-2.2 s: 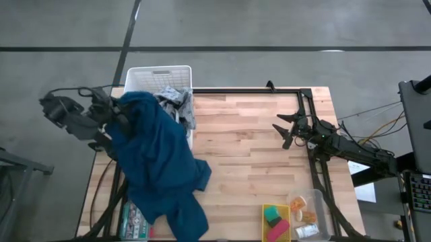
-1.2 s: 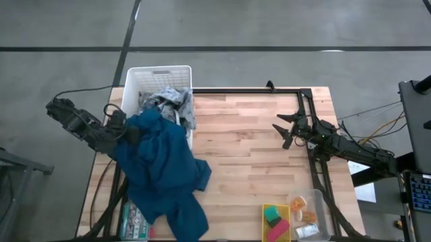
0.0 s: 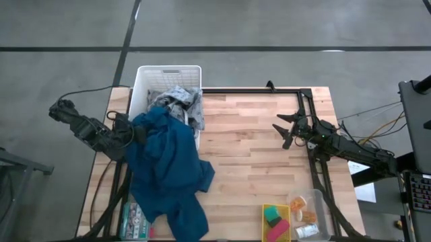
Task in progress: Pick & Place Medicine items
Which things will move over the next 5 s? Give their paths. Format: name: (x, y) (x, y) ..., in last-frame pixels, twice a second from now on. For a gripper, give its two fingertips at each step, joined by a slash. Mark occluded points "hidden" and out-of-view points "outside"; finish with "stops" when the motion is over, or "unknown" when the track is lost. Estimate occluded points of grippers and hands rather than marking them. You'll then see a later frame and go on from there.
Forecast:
robot's left gripper: (151, 126)/(152, 126) (151, 125)/(152, 125) (151, 127)/(152, 127) (152, 124)/(153, 124) (147, 113)/(152, 116) (143, 107)/(152, 113) (150, 106)/(158, 118) (170, 139)/(166, 157) (183, 157)/(185, 170) (184, 160)/(190, 176) (187, 164)/(192, 180)

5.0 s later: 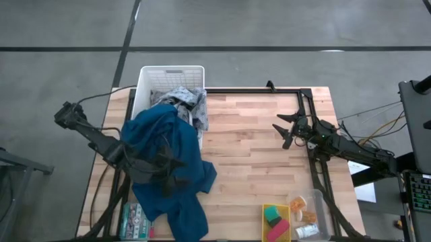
robot's left gripper: (187, 164)/(192, 180) (180, 177)/(182, 196) (169, 186)/(169, 208) (169, 192)/(167, 214) (165, 195)/(163, 217) (165, 194)/(163, 213) (162, 194)/(161, 211) (161, 194)/(161, 202) (161, 197)/(161, 197) (163, 183)/(163, 184) (164, 174)/(164, 174)

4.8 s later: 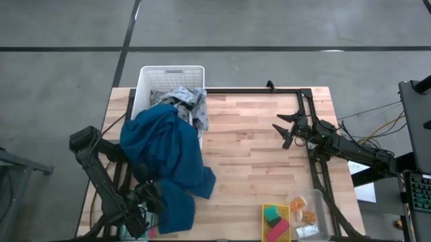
blue hoodie: (166, 163) (166, 157) (165, 152) (165, 144) (164, 133) (166, 132) (168, 138) stops
robot's left gripper: (163, 176)/(164, 176) (162, 166)/(162, 166) (150, 133)/(150, 133) (142, 101)/(142, 101) (140, 66)/(140, 66) (160, 62)/(160, 62) (169, 76)/(169, 76) (166, 88)/(166, 88) (164, 80)/(172, 83) (162, 71)/(175, 76) (164, 69)/(176, 77)

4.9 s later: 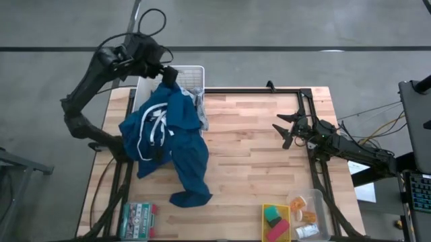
robot's left gripper: (163, 68)/(175, 74) (168, 90)/(181, 102) (166, 126)/(175, 142) (166, 153)/(172, 170) (166, 153)/(171, 169) (154, 171)/(165, 180) (142, 162)/(155, 167) (145, 151)/(157, 156) (155, 148)/(161, 153) (163, 147)/(164, 147) (162, 128)/(162, 129)

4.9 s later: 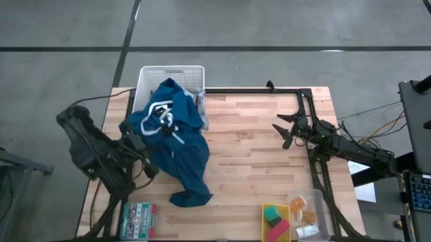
robot's left gripper: (164, 135)/(164, 136) (157, 102)/(158, 102) (148, 72)/(149, 72) (163, 84)/(164, 84) (168, 90)/(169, 90) (168, 97)/(169, 97) (169, 100)/(169, 101) (172, 96)/(173, 96) (173, 83)/(182, 87) (175, 72)/(185, 78) (180, 93)/(189, 106)

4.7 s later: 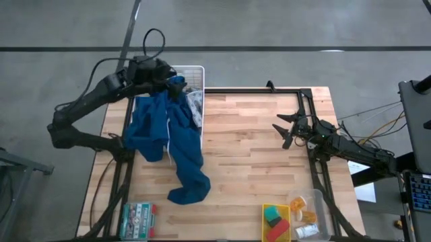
blue hoodie: (168, 136) (168, 136) (168, 136) (168, 136) (168, 136) (168, 136) (169, 136) (169, 136) (168, 132) (167, 127) (166, 123)
robot's left gripper: (176, 74)/(186, 83) (181, 110)/(189, 124) (174, 144)/(182, 157) (173, 160)/(182, 168) (173, 165)/(184, 170) (181, 159)/(191, 167) (185, 159)/(193, 166) (190, 162)/(191, 163) (197, 164)/(197, 164) (192, 148)/(192, 148) (167, 114)/(167, 115)

